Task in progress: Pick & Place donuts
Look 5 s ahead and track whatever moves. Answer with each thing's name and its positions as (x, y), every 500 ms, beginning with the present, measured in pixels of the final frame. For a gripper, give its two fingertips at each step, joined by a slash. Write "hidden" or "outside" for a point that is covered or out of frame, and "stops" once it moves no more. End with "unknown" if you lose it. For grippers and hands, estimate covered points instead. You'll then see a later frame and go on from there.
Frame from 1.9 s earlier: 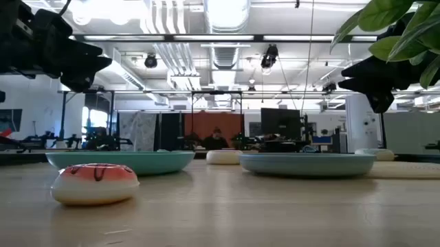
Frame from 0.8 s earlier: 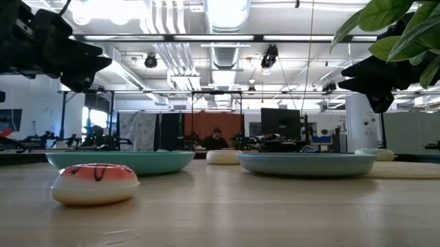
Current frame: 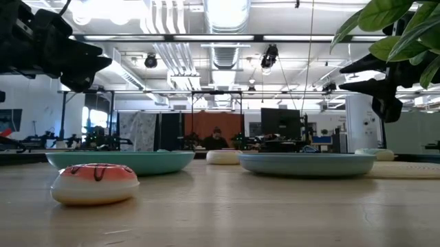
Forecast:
large white donut with drizzle: hidden hidden hidden hidden hidden hidden hidden (361, 76) (336, 125) (325, 151) (325, 155)
robot's right gripper: (340, 75)/(339, 86) (336, 61)/(336, 73) (348, 50)/(348, 66) outside/(430, 118) outside outside outside (348, 91)/(347, 91) (328, 152)/(328, 154) (345, 135)/(340, 139) (366, 119)/(377, 118)

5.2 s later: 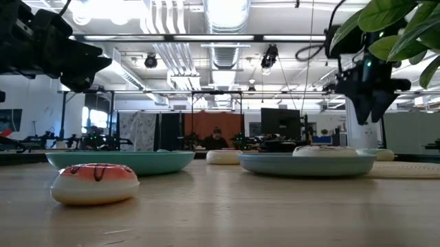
large donut with pale green icing: (375, 155) (373, 155) (367, 152) (344, 132) (321, 108) (306, 121) (292, 135) (283, 143) stops
robot's left gripper: (108, 69)/(102, 62) (108, 69)/(102, 62) (108, 69)/(102, 62) (108, 69)/(102, 62) (108, 69)/(102, 62) (108, 69)/(102, 62) (108, 69)/(102, 62) (108, 69)/(102, 62) (109, 61)/(103, 52) (114, 34)/(112, 22) (84, 73)/(86, 60)
robot's right gripper: (361, 126)/(373, 123) (359, 150)/(372, 147) (355, 158)/(361, 157) (327, 121)/(327, 121) (318, 97)/(318, 97) (286, 133)/(285, 133) (287, 102)/(281, 107) (244, 66)/(245, 78) (244, 48)/(248, 61) (243, 55)/(249, 67) (245, 66)/(250, 75)

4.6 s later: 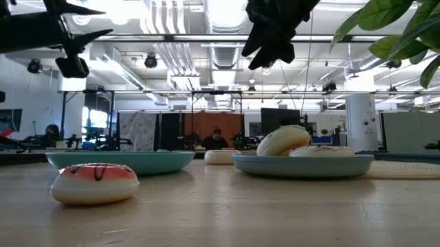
small donut with red icing: hidden hidden hidden hidden hidden (64, 124) (84, 147) hidden hidden hidden hidden
robot's left gripper: (115, 34)/(113, 21) (64, 77)/(62, 63) outside outside outside (91, 131)/(91, 131) (77, 133)/(75, 129) (103, 124)/(107, 123) (119, 144)/(124, 142) (121, 160)/(123, 160) (142, 128)/(142, 128)
robot's right gripper: (243, 57)/(249, 68) (245, 67)/(251, 75) (243, 68)/(250, 77) (244, 72)/(251, 80) (245, 72)/(252, 80) (245, 73)/(252, 80) (246, 74)/(252, 81) (246, 75)/(252, 81) (246, 75)/(253, 82) (246, 75)/(253, 82) (239, 66)/(246, 74)

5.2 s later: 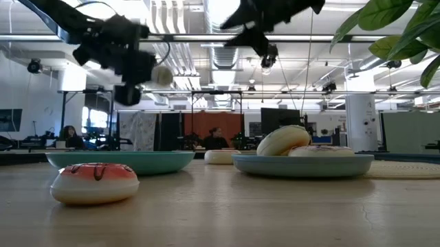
small white donut with drizzle: (162, 76) (177, 34) (210, 35) (215, 37) (223, 42) (219, 66) (190, 103) (175, 128) (177, 142) (179, 154) (180, 155)
robot's left gripper: (165, 75)/(165, 75) (182, 39)/(182, 39) (214, 42)/(214, 42) (221, 43)/(221, 43) (222, 50)/(222, 50) (194, 81)/(199, 74) (148, 49)/(153, 44) (133, 45)/(137, 41) (121, 41)/(124, 37) (112, 63)/(116, 60) (134, 123)/(139, 120)
robot's right gripper: (220, 29)/(223, 44) (212, 14)/(212, 21) (218, 22)/(216, 29) (223, 29)/(220, 35) (221, 41)/(220, 43) (233, 69)/(233, 69) (182, 99)/(182, 99) (169, 145)/(171, 147) (173, 142)/(185, 151) (188, 110)/(198, 118) (218, 68)/(227, 74)

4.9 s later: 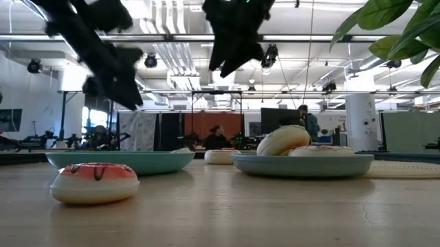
small yellow donut: hidden hidden hidden (153, 146) (151, 133) hidden hidden hidden hidden hidden hidden
robot's left gripper: (137, 109)/(142, 106) (139, 146)/(144, 143) (143, 161)/(148, 158) (152, 157)/(152, 156) (155, 109)/(155, 109) (150, 151)/(150, 151) (147, 131)/(148, 129) (156, 128)/(160, 125) (166, 150)/(170, 148) (165, 160)/(168, 158) (167, 149)/(167, 149)
robot's right gripper: (212, 71)/(221, 77) (223, 70)/(233, 76) (226, 76)/(236, 81) (227, 75)/(236, 81) (231, 72)/(240, 78) (230, 69)/(239, 76) (230, 68)/(239, 74) (230, 68)/(239, 74) (231, 68)/(241, 75) (232, 69)/(242, 75) (241, 54)/(250, 60)

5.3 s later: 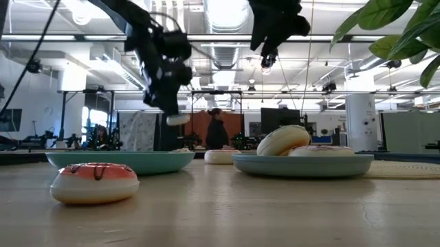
small donut with light blue icing: (178, 119) (155, 112) (134, 128) (126, 140) (128, 147) (128, 150) hidden hidden hidden hidden hidden
robot's left gripper: (177, 119)/(177, 119) (155, 113)/(155, 113) (140, 120)/(140, 120) (107, 153)/(107, 153) (125, 147)/(125, 147) (123, 147)/(128, 145) (137, 119)/(140, 115) (113, 108)/(93, 99) (124, 148)/(102, 152) (98, 149)/(70, 152) (96, 196)/(79, 204)
robot's right gripper: (254, 51)/(262, 56) (287, 49)/(291, 53) (316, 31)/(318, 41) (311, 29)/(313, 39) (305, 27)/(308, 37) (305, 28)/(308, 37) (305, 28)/(308, 37) (310, 28)/(312, 38) (315, 32)/(316, 41) (316, 34)/(317, 44) (320, 40)/(321, 50)

